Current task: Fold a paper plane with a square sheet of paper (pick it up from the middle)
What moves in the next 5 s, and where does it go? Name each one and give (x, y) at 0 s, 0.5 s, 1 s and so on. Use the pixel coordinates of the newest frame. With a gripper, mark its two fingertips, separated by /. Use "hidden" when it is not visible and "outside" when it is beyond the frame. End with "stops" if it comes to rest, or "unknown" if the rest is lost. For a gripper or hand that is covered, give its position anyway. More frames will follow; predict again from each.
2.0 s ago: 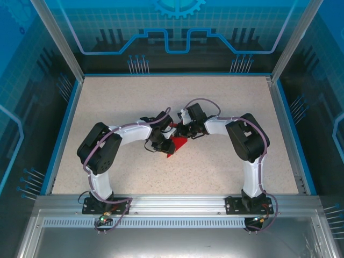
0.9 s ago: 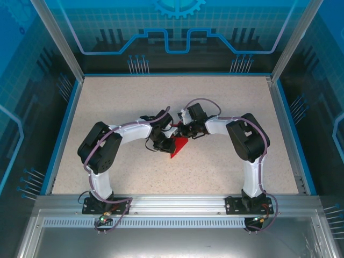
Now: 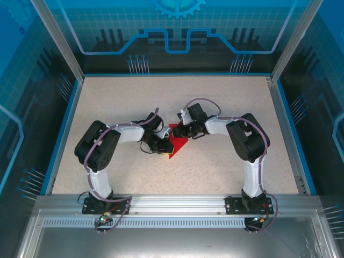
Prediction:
robot's left gripper: (170, 153)/(173, 153) (166, 147)/(172, 147) (166, 150)/(173, 151) (167, 150)/(171, 151) (167, 150)/(170, 151) (171, 143)/(174, 143) (177, 144)/(179, 144) (174, 150)/(176, 150) (176, 149)/(177, 150) (174, 149)/(175, 149) (173, 150)/(174, 150)

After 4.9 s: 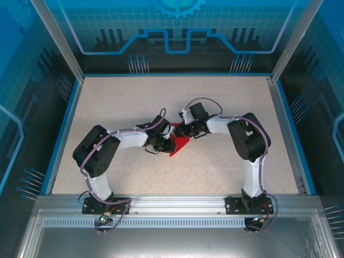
robot's right gripper: (175, 135)/(177, 135) (177, 134)/(180, 134) (174, 141)/(176, 142) stops

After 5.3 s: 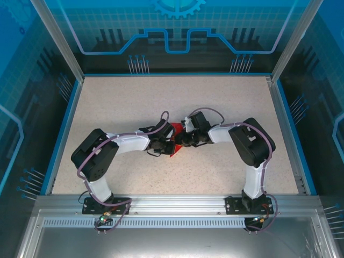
robot's left gripper: (171, 151)/(171, 151) (172, 150)/(172, 150) (172, 150)/(172, 150) (162, 152)/(166, 153) (171, 150)/(174, 150) stops
robot's right gripper: (174, 143)/(175, 143) (174, 137)/(175, 137) (173, 138)/(174, 138) (173, 137)/(174, 138) (173, 137)/(174, 137) (173, 137)/(174, 137) (175, 136)/(176, 136) (171, 143)/(171, 143) (171, 141)/(171, 141) (170, 137)/(170, 137) (175, 127)/(175, 128)

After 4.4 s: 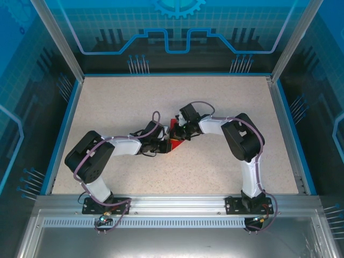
red folded paper: (178, 133) (178, 133) (178, 132) (178, 134) (178, 134) (178, 134) (177, 134) (177, 134) (176, 134) (173, 118) (172, 112)
robot's left gripper: (170, 149)/(170, 149) (170, 148)/(170, 148) (170, 148)/(170, 148) (170, 150)/(170, 150) (172, 142)/(176, 142) (168, 141)/(174, 142) (168, 140)/(170, 141) (167, 142)/(168, 142) (161, 136)/(169, 136) (152, 136)/(162, 134) (156, 133)/(163, 128)
robot's right gripper: (170, 138)/(171, 138) (173, 131)/(173, 131) (176, 123)/(176, 123) (184, 113)/(185, 114) (186, 116)/(189, 117) (182, 130)/(186, 132) (178, 134)/(182, 136) (172, 132)/(176, 134) (173, 134)/(173, 134) (169, 118)/(169, 118) (169, 112)/(169, 112)

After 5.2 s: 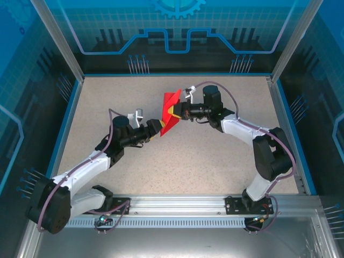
red folded paper: (171, 111) (172, 111) (171, 111) (165, 112) (168, 121) (178, 139) (181, 144) (180, 144) (180, 144) (181, 145) (183, 146)
robot's left gripper: (158, 130)/(164, 124) (164, 127)/(166, 124) (166, 126)/(166, 126) (160, 124)/(160, 124) (160, 134)/(160, 134) (173, 149)/(174, 150) (177, 153)/(182, 162) (160, 145)/(171, 152) (142, 146)/(154, 146) (148, 147)/(160, 146) (157, 146)/(167, 144)
robot's right gripper: (169, 112)/(169, 112) (169, 112)/(169, 112) (169, 113)/(169, 113) (183, 110)/(187, 114) (199, 111)/(205, 115) (202, 112)/(208, 116) (193, 119)/(197, 123) (180, 130)/(184, 132) (175, 148)/(179, 148) (181, 153)/(183, 153) (185, 154)/(186, 154)

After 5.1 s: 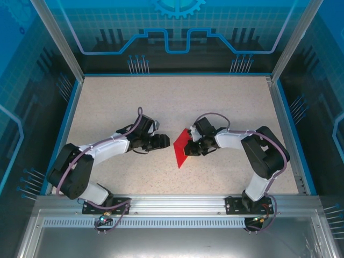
robot's left gripper: (158, 146)/(168, 144) (169, 146)/(178, 143) (172, 148)/(180, 144) (175, 146)/(178, 145) (172, 148)/(177, 146) (175, 147)/(176, 147) (177, 145)/(178, 145) (177, 148)/(178, 148) (179, 148)/(180, 148) (183, 147)/(184, 148) (183, 149)/(185, 149)

